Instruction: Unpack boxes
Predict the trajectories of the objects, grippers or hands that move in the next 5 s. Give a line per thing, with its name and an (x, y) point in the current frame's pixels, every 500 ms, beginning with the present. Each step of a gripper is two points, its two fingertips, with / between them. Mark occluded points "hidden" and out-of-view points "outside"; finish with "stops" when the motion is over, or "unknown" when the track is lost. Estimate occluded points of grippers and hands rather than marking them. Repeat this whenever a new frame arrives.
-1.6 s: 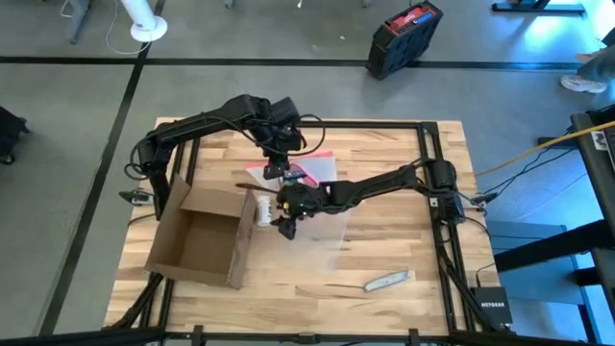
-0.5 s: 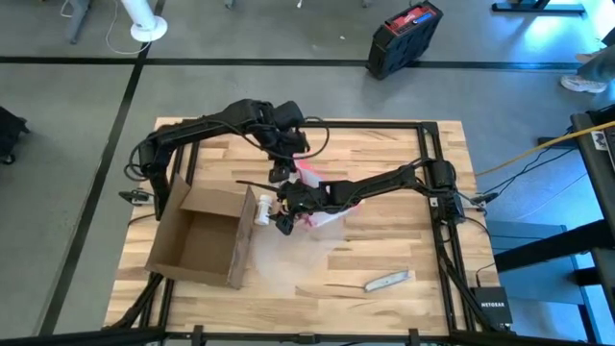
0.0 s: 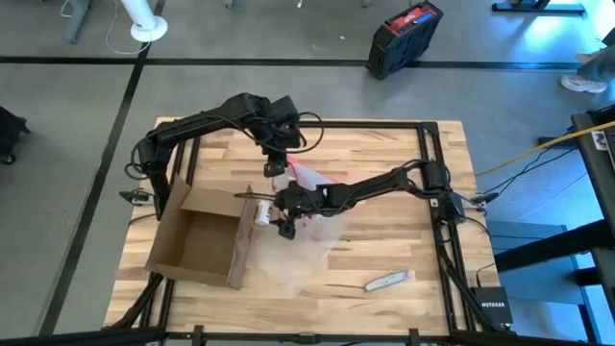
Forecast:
cardboard box: (203, 235) (203, 235) (203, 235) (206, 235) (212, 235) (215, 236) (216, 235) (215, 237) stops
translucent pouch with pink zipper: (309, 189) (309, 188) (308, 186) (306, 185) (301, 183) stops
small white bottle: (263, 210) (266, 209) (268, 208) (276, 210) (290, 214) (297, 217) (293, 219) (290, 219) (290, 218) (297, 207) (292, 192)
clear plastic sheet: (294, 248) (298, 243) (301, 238) (311, 234) (329, 229) (337, 225) stops
robot's right gripper: (270, 220)/(275, 203) (259, 219)/(262, 202) (259, 216)/(263, 198) (283, 228)/(285, 211) (297, 227)/(300, 209) (288, 228)/(298, 212) (295, 232)/(306, 218) (298, 236)/(305, 225) (303, 240)/(307, 228) (311, 219)/(316, 207) (289, 185)/(296, 175)

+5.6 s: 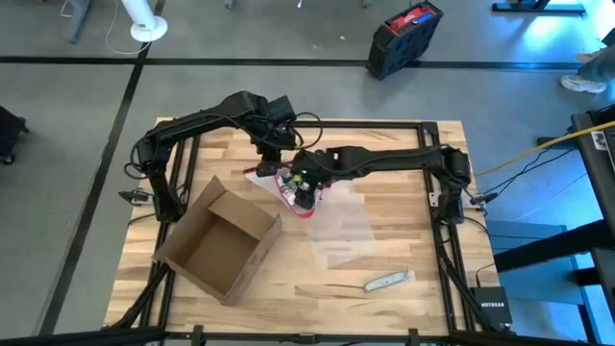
translucent pouch with pink zipper: (296, 182) (297, 182) (298, 182) (298, 181) (297, 181) (300, 180) (305, 179) (312, 178) (327, 175) (319, 162) (312, 155)
small white bottle: (288, 194) (288, 195) (288, 195) (289, 195) (286, 194) (285, 196) (286, 198) (290, 200) (302, 200) (289, 188) (282, 178)
robot's left gripper: (280, 167)/(280, 167) (279, 168)/(279, 168) (279, 167)/(279, 167) (280, 168)/(280, 168) (279, 168)/(279, 168) (275, 162)/(275, 164) (292, 139)/(291, 147) (311, 141)/(310, 150) (308, 141)/(307, 150) (313, 137)/(313, 147) (319, 126)/(321, 135)
robot's right gripper: (296, 193)/(304, 176) (328, 193)/(329, 177) (332, 196)/(331, 183) (330, 190)/(329, 182) (326, 183)/(326, 181) (326, 173)/(326, 172) (338, 156)/(338, 156) (332, 150)/(332, 150) (345, 145)/(345, 145) (336, 135)/(336, 135) (324, 129)/(325, 128)

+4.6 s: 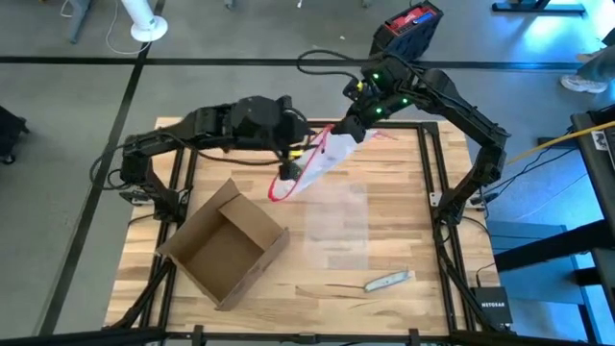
translucent pouch with pink zipper: (316, 160) (311, 154) (307, 153) (302, 153) (299, 153) (302, 155) (307, 160) (313, 160) stops
small white bottle: (285, 185) (281, 176) (275, 173) (270, 171) (267, 170) (271, 173) (277, 184) (284, 185) (286, 182) stops
small green-labelled bottle: hidden hidden hidden hidden (276, 163) (280, 164) (286, 173) (291, 173) (293, 170) stops
robot's left gripper: (314, 132)/(316, 142) (317, 126)/(320, 135) (314, 117)/(317, 126) (307, 128)/(307, 129) (305, 130)/(305, 130) (309, 127)/(309, 128) (311, 128)/(311, 130) (305, 133)/(305, 133) (305, 154)/(305, 154) (306, 144)/(307, 148) (320, 134)/(322, 141)

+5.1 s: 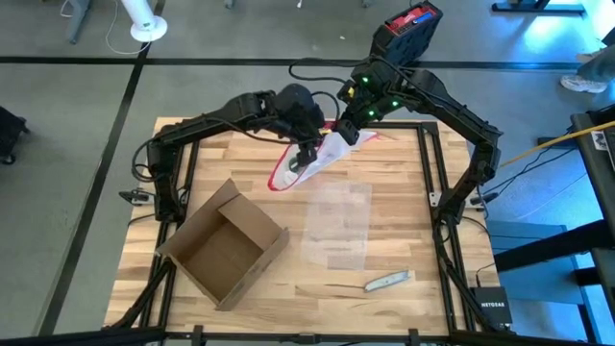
translucent pouch with pink zipper: (314, 157) (315, 159) (319, 159) (331, 157) (332, 155) (334, 156) (336, 158) (338, 160) (337, 185) (342, 202) (342, 202)
small white bottle: (286, 178) (290, 181) (292, 179) (301, 165) (303, 161) (305, 162) (307, 164) (308, 166) (307, 182) (308, 190) (308, 190)
small green-labelled bottle: (295, 165) (297, 169) (296, 170) hidden hidden hidden hidden hidden hidden (322, 199) (322, 199)
clear plastic sheet: (336, 225) (336, 225) (336, 225) (336, 225) (336, 225) (336, 224) (335, 223) (334, 221) (330, 214) stops
robot's left gripper: (322, 136)/(323, 142) (323, 138)/(324, 140) (309, 147)/(309, 147) (277, 148)/(277, 148) (258, 148)/(258, 148) (247, 150)/(247, 150) (248, 149)/(248, 150) (257, 138)/(259, 150) (257, 138)/(259, 149) (254, 149)/(255, 160) (247, 151)/(251, 161)
robot's right gripper: (332, 130)/(332, 129) (331, 129)/(332, 129) (337, 131)/(338, 130) (360, 142)/(360, 141) (366, 140)/(367, 139) (369, 141)/(369, 140) (369, 140)/(369, 139) (369, 143)/(369, 143) (365, 167)/(366, 160) (363, 169)/(367, 156) (352, 171)/(354, 157)

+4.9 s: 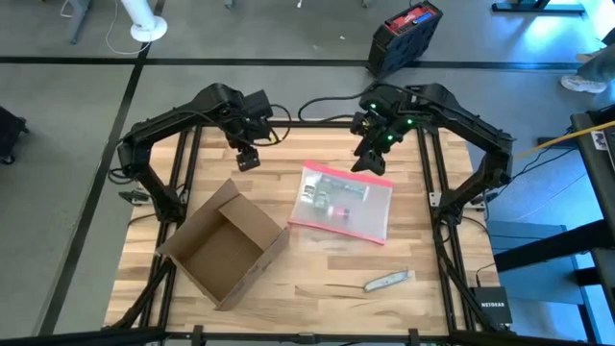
cardboard box: (223, 244) (223, 244) (223, 244) (223, 244) (229, 236) (239, 236) (246, 228) (242, 223) (233, 227) stops
small white bottle: (308, 190) (308, 190) (308, 190) (308, 190) (308, 190) (312, 186) (315, 179) stops
robot's left gripper: (247, 150)/(251, 161) (243, 154)/(248, 165) (247, 184)/(245, 198) (231, 216)/(225, 229) (249, 205)/(246, 218) (251, 198)/(251, 198) (252, 180)/(252, 180) (248, 179)/(248, 179) (216, 222)/(215, 224) (215, 194)/(214, 203) (206, 171)/(209, 177)
robot's right gripper: (353, 170)/(355, 156) (349, 180)/(350, 164) (347, 188)/(347, 172) (347, 188)/(347, 172) (348, 190)/(347, 173) (351, 191)/(351, 175) (363, 197)/(364, 181) (370, 218)/(373, 203) (362, 208)/(367, 194) (344, 214)/(347, 202) (321, 225)/(320, 213)

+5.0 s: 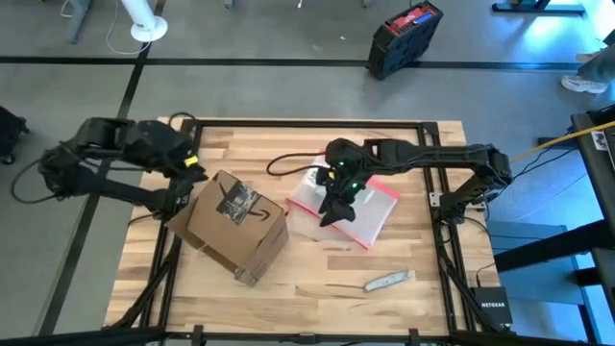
silver utility knife: (387, 281) (387, 281) (387, 281) (387, 281) (387, 281) (387, 281) (387, 281) (387, 281) hidden (355, 252) (332, 222)
robot's left gripper: (206, 171)/(209, 177) (214, 171)/(218, 177) (224, 186)/(226, 192) (220, 187)/(221, 193) (216, 174)/(215, 182) (217, 173)/(217, 181) (220, 172)/(219, 181) (220, 172)/(219, 181) (221, 171)/(220, 180) (224, 167)/(222, 176) (224, 148)/(220, 159)
robot's right gripper: (321, 225)/(320, 213) (310, 243)/(309, 232) (294, 230)/(296, 221) (314, 235)/(314, 228) (371, 265)/(368, 252) (386, 288)/(384, 274) (390, 288)/(389, 274) (389, 286)/(388, 274) (376, 281)/(376, 273) (359, 260)/(359, 252) (336, 231)/(337, 221)

